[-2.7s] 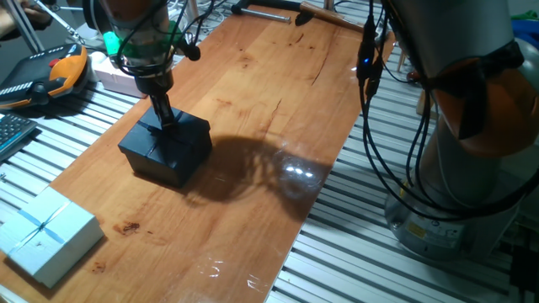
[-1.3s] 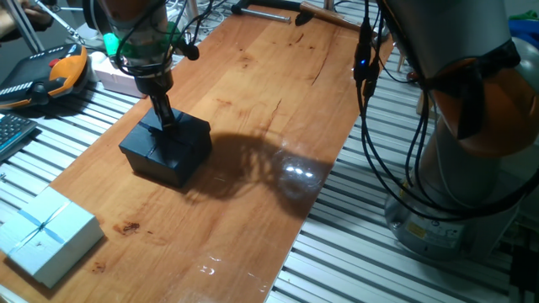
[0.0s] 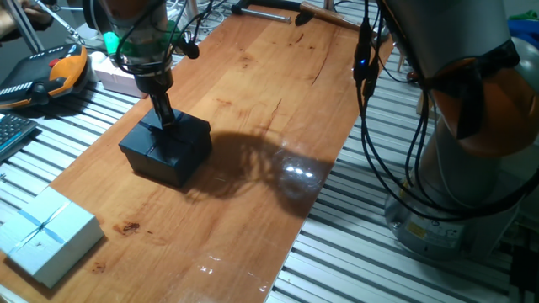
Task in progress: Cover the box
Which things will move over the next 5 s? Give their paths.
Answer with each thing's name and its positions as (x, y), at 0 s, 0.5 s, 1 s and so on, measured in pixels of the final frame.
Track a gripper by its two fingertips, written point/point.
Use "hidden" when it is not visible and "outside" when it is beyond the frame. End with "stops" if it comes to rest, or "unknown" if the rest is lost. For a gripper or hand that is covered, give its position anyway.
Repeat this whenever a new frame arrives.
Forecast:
gripper: (167, 128)/(168, 129) (167, 128)/(168, 129) (167, 128)/(168, 129) (167, 129)/(168, 129) (166, 126)/(170, 132) (167, 124)/(170, 129) (172, 117)/(172, 117) (174, 109)/(174, 109) (176, 103)/(176, 103) (181, 97)/(181, 97) (185, 91)/(185, 91)

